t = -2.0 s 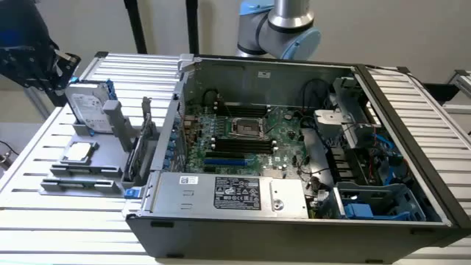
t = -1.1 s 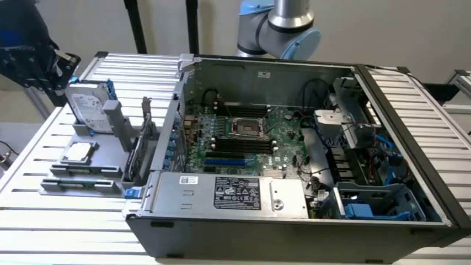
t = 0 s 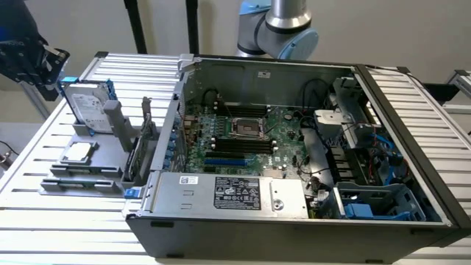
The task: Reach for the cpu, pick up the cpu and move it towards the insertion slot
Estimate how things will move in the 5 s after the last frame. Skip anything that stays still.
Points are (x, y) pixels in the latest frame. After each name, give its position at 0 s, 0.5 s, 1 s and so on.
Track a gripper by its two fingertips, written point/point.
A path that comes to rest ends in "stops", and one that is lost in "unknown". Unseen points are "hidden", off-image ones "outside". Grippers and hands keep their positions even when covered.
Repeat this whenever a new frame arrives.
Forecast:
gripper: (52, 99)/(52, 99) (48, 96)/(48, 96) (49, 95)/(48, 95) (49, 95)/(49, 95) (49, 95)/(49, 95) (52, 95)/(46, 95) (58, 95)/(39, 94) (62, 94)/(33, 93) (66, 95)/(33, 94) (68, 100)/(35, 99) (70, 105)/(37, 104)

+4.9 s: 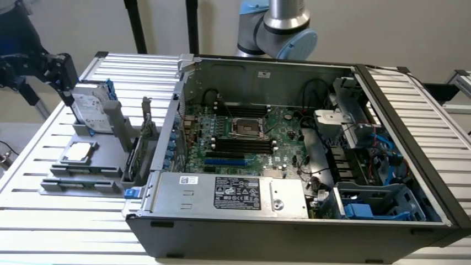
gripper: (69, 104)/(37, 103) (71, 108)/(39, 108) (73, 112)/(41, 112) (75, 116)/(43, 116) (77, 120)/(45, 119) (78, 123)/(48, 123) (80, 126)/(50, 126) (82, 129)/(52, 129) (83, 132)/(53, 132) (84, 135)/(54, 135) (85, 138)/(56, 137)

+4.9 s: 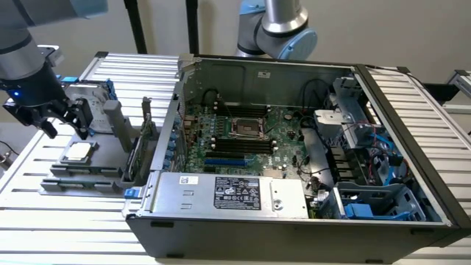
gripper: (84, 137)/(56, 137) (86, 140)/(57, 139) (87, 143)/(59, 142) (89, 145)/(61, 145) (90, 148)/(63, 147) (91, 150)/(64, 149) stops

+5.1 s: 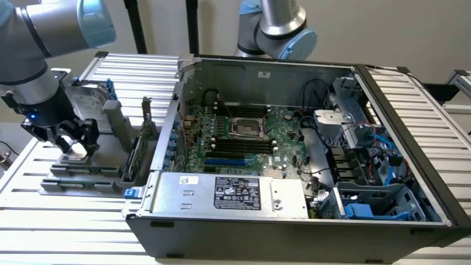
silver square CPU: (78, 152) (78, 151) (78, 150) (76, 148) (73, 143) (69, 137) (65, 130) (61, 123) (63, 115) (68, 107) (76, 99)
gripper: (91, 152)/(68, 151) (91, 152)/(69, 151) (90, 152)/(70, 152) (89, 151)/(69, 150) (86, 146)/(66, 145) (82, 139)/(62, 139) (79, 133)/(58, 132) (77, 125)/(54, 125) (77, 118)/(54, 117) (82, 110)/(59, 109) (90, 102)/(66, 100)

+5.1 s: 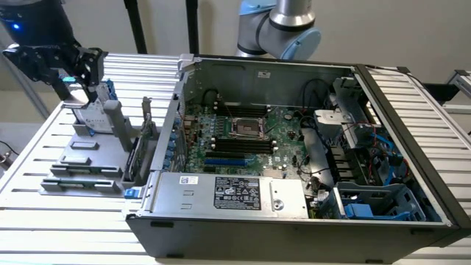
silver square CPU: (77, 98) (88, 94) (99, 90) (110, 86) (123, 84) (135, 81) (148, 80) (162, 80) (175, 80) (188, 80) (201, 80)
gripper: (92, 100)/(68, 99) (103, 95)/(78, 94) (114, 91)/(89, 90) (126, 88)/(101, 86) (138, 84)/(113, 83) (150, 82)/(125, 80) (163, 81)/(138, 79) (176, 81)/(151, 79) (189, 81)/(164, 80) (202, 81)/(177, 80) (214, 82)/(190, 80)

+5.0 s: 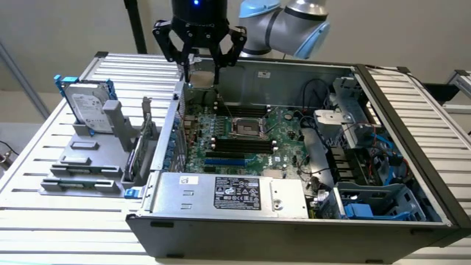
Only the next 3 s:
silver square CPU: (201, 80) (214, 80) (225, 79) (235, 78) (243, 77) (248, 77) (251, 78)
gripper: (214, 82)/(190, 80) (227, 82)/(202, 81) (238, 81)/(214, 80) (246, 80)/(223, 78) (254, 79)/(232, 77) (259, 79)/(237, 77) (261, 80)/(240, 79)

